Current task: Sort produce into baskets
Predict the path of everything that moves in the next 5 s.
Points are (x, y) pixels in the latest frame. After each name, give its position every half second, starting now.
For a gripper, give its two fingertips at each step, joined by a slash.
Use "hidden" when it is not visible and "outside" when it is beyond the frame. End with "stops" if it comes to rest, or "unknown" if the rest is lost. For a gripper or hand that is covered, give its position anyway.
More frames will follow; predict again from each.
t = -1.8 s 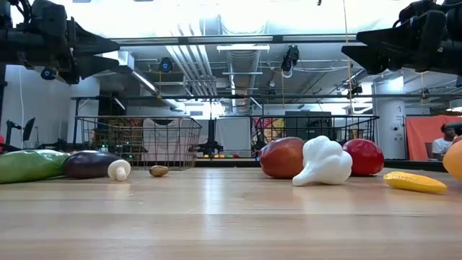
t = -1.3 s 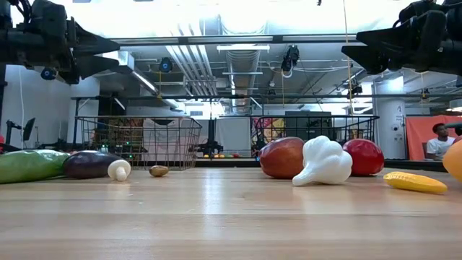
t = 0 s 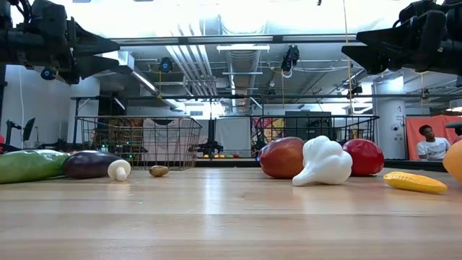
purple eggplant: (94, 165) (94, 165) (94, 165) (94, 165) (94, 165) (94, 165) (94, 165) (94, 165) (97, 164) (141, 132) (221, 60)
robot's left gripper: (119, 61)/(119, 48) (119, 61)/(119, 48) (118, 57)/(117, 33) (122, 59)/(118, 28) (135, 72)/(137, 40) (106, 114)/(127, 100) (95, 145)/(120, 146) (97, 160)/(119, 166) (101, 164)/(114, 168) (138, 139)/(148, 140) (249, 35)/(256, 31)
robot's right gripper: (350, 49)/(337, 60) (350, 49)/(337, 60) (351, 42)/(337, 64) (341, 34)/(332, 59) (313, 51)/(311, 74) (309, 51)/(308, 75) (309, 52)/(308, 75) (309, 52)/(308, 75) (309, 52)/(308, 76) (310, 51)/(309, 75) (315, 19)/(312, 46)

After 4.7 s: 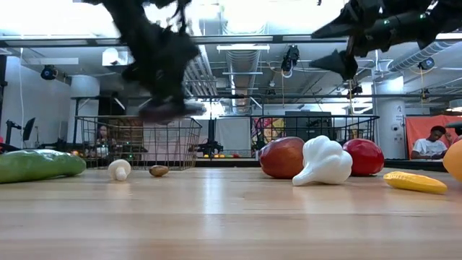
purple eggplant: (169, 112) (256, 26) (266, 66) (271, 87) (276, 94) (284, 92) (287, 115) (280, 127) (278, 131) hidden hidden
robot's left gripper: (180, 106)/(189, 105) (258, 21)/(264, 16) (266, 62)/(273, 58) (280, 82)/(287, 81) (279, 83)/(284, 84) (284, 88)/(290, 88) (289, 111)/(294, 111) (288, 123)/(293, 124) (287, 126)/(292, 128) (288, 124)/(294, 126) (291, 84)/(295, 83)
robot's right gripper: (311, 37)/(309, 62) (316, 18)/(312, 45) (319, 11)/(314, 38) (319, 13)/(314, 40) (319, 13)/(314, 39) (319, 12)/(314, 38) (320, 12)/(315, 38) (320, 13)/(315, 40) stops

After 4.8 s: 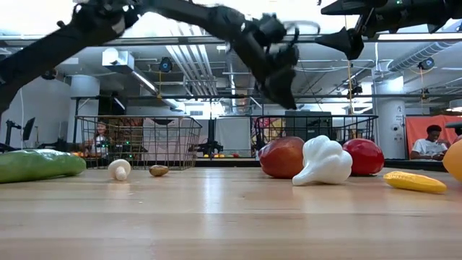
robot's left gripper: (290, 105)/(295, 105) (275, 61)/(280, 57) (219, 27)/(223, 19) (184, 35)/(182, 26) (174, 29)/(172, 21) (168, 39)/(167, 28) (171, 37)/(170, 26) (172, 35)/(172, 24) (172, 35)/(172, 24) (173, 33)/(173, 22) (174, 31)/(174, 19)
robot's right gripper: (321, 15)/(315, 41) (321, 17)/(316, 44) (318, 19)/(316, 47) (315, 42)/(317, 77) (361, 57)/(380, 78) (384, 102)/(396, 105) (385, 124)/(376, 123) (371, 145)/(364, 141) (370, 158)/(367, 152) (367, 164)/(366, 158) (366, 163)/(366, 159)

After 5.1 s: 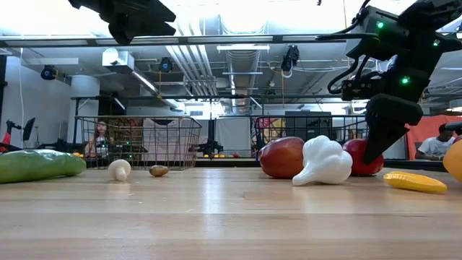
red pomegranate: (362, 157) (355, 142) hidden hidden hidden hidden hidden hidden hidden hidden hidden
robot's left gripper: (174, 31)/(174, 19) (174, 31)/(174, 20) (180, 13)/(178, 2) (179, 4)/outside outside outside outside outside outside outside outside
robot's right gripper: (366, 163)/(366, 159) (358, 141)/(359, 143) (305, 16)/(300, 45) outside outside outside outside outside outside outside outside

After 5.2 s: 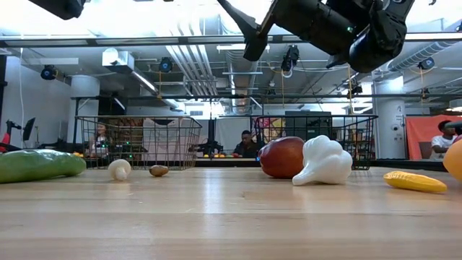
red pomegranate: hidden (202, 0) (167, 15) (139, 41) (139, 69) (145, 90) (143, 118) (150, 131) (151, 139) (149, 146) (148, 155)
robot's left gripper: outside outside (155, 16)/outside (136, 46)/(139, 32) (135, 69)/(143, 69) (143, 87)/(151, 87) (139, 121)/(147, 123) (151, 128)/(156, 130) (148, 137)/(156, 138) (145, 144)/(156, 145) (146, 151)/(157, 153)
robot's right gripper: outside/(218, 1) outside/(215, 16) (223, 5)/(212, 39) (211, 41)/(212, 48) (214, 38)/(216, 48) (214, 38)/(217, 49) (215, 40)/(218, 52) (218, 49)/(221, 59) stops

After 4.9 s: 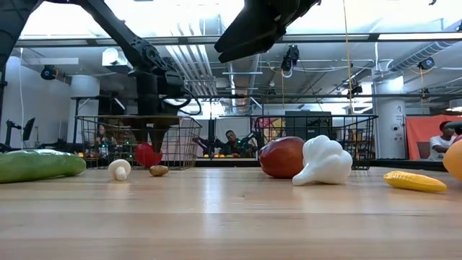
robot's left gripper: (145, 152)/(156, 153) (145, 150)/(158, 152) (146, 126)/(159, 126) (156, 89)/(163, 79) (145, 90)/(144, 92) (152, 139)/(155, 148) (158, 155)/(164, 164) (163, 168)/(170, 180) (155, 173)/(162, 181) (158, 175)/(160, 177) (187, 134)/(187, 133)
robot's right gripper: (219, 50)/(221, 60) (219, 50)/(221, 60) (219, 50)/(221, 60) (226, 58)/(227, 68) (226, 59)/(227, 69) (229, 65)/(230, 74) (235, 80)/(236, 86) (235, 80)/(236, 87) (232, 78)/(234, 85) (233, 80)/(235, 87) (225, 66)/(224, 73)

